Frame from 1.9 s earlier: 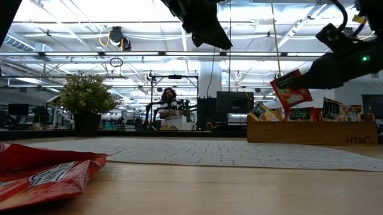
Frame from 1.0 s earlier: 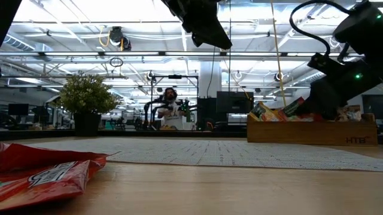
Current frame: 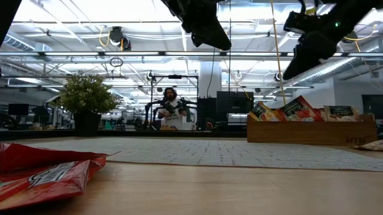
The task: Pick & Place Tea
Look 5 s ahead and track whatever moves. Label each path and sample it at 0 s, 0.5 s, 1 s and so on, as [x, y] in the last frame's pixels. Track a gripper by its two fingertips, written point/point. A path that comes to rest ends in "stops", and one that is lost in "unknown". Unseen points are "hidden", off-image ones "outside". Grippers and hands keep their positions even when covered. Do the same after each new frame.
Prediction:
red tea packet: [300, 113] [300, 116] [303, 117] [303, 116] [300, 114] [298, 113] [296, 110] [294, 107] [293, 105] [294, 106] [299, 109]
robot's right gripper: [280, 76]/[281, 76] [300, 95]/[299, 96] [296, 96]/[294, 96] [303, 98]/[301, 97] [305, 101]/[304, 101] [291, 98]/[291, 98] [296, 107]/[296, 107] [295, 102]/[295, 102] [301, 85]/[301, 85] [304, 91]/[304, 91] [314, 103]/[314, 103]

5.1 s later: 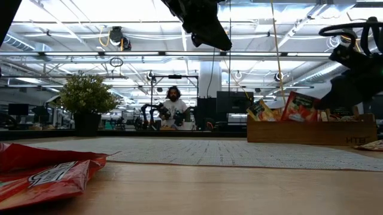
red tea packet: [300, 110] [307, 111] [307, 112] [302, 118] [299, 122] stops
robot's left gripper: [230, 50]/[230, 48] [230, 50]/[230, 48] [233, 48]/[233, 46] [233, 48]/[233, 46] [232, 48]/[233, 46] [233, 47]/[233, 46] [234, 47]/[234, 45] [234, 46]/[234, 45] [232, 60]/[233, 58] [237, 56]/[237, 54] [237, 56]/[237, 54]
robot's right gripper: [316, 103]/[316, 103] [321, 100]/[321, 100] [323, 103]/[323, 103] [315, 106]/[316, 104] [328, 99]/[322, 102] outside/[376, 138] outside [356, 103]/[356, 103] outside/[372, 109] outside outside

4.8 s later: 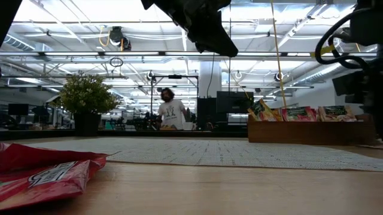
beige tea packet: [377, 146] [377, 146] [377, 146] [378, 146] [361, 145] [329, 144] [319, 143] [312, 143] [324, 133] [335, 124] [346, 115]
robot's right gripper: outside [377, 128]/[375, 128] outside outside outside [322, 100]/[322, 100] [332, 124]/[323, 121] [348, 164]/[340, 161] [340, 148]/[339, 148] [347, 93]/[347, 93] [351, 114]/[351, 113]

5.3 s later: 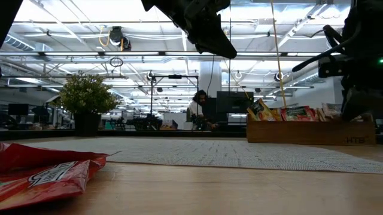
robot's right gripper: [346, 116]/[346, 111] [346, 117]/[347, 110] [348, 118]/[348, 112] [349, 113]/[350, 108] [345, 105]/[344, 102] [342, 118]/[342, 118] [347, 129]/[347, 129] [339, 119]/[339, 119] [339, 115]/[339, 115] [347, 124]/[346, 124] [342, 119]/[342, 119]

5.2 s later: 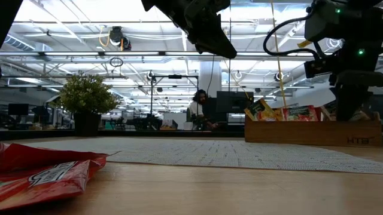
red tea packet: [45, 160] [45, 160] [45, 160] [45, 160] [47, 161] [66, 160] [137, 108] [229, 44] [271, 67] [271, 64] [270, 61]
red Twinings tea packet: [42, 182] [42, 182] [42, 182] [42, 182] [43, 182] [51, 181] [50, 182] [41, 188] stops
robot's left gripper: [236, 57]/[236, 56] [236, 57]/[236, 56] [192, 64]/[191, 60] [86, 45]/[83, 27] [24, 131]/outside [44, 169]/outside [64, 103]/[61, 103] [226, 70]/[226, 70] [265, 75]/[265, 76] [258, 69]/[258, 70] [260, 67]/[260, 67]
robot's right gripper: [343, 119]/[342, 119] [329, 102]/[329, 102] [295, 14]/[291, 18] [295, 29]/[291, 32] [293, 6]/[289, 10] [293, 5]/[289, 9] [293, 8]/[289, 11] [295, 6]/[292, 10] [297, 22]/[294, 25] [291, 43]/[291, 52] [275, 45]/[275, 57]

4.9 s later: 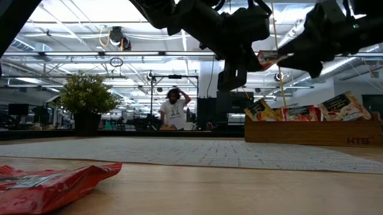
red tea packet: [271, 61] [268, 60] [272, 64] [301, 99] [302, 114] [303, 120] [301, 114] [302, 112] [302, 112] [301, 112] [301, 116]
robot's left gripper: [260, 66]/[260, 67] [262, 68]/[262, 69] [257, 81]/[260, 84] [267, 88]/[269, 87] [272, 81]/[275, 80] [274, 77]/[277, 76] [273, 80]/[276, 79] [272, 82]/[275, 81] stops
robot's right gripper: [279, 50]/[279, 61] [269, 54]/[269, 57] [270, 51]/[270, 51] [302, 89]/[302, 89] [299, 101]/[299, 101] [303, 114]/[303, 114] [295, 105]/[296, 106] [293, 101]/[296, 101] [284, 84]/[288, 83] [292, 96]/[292, 96] [300, 122]/[300, 122]

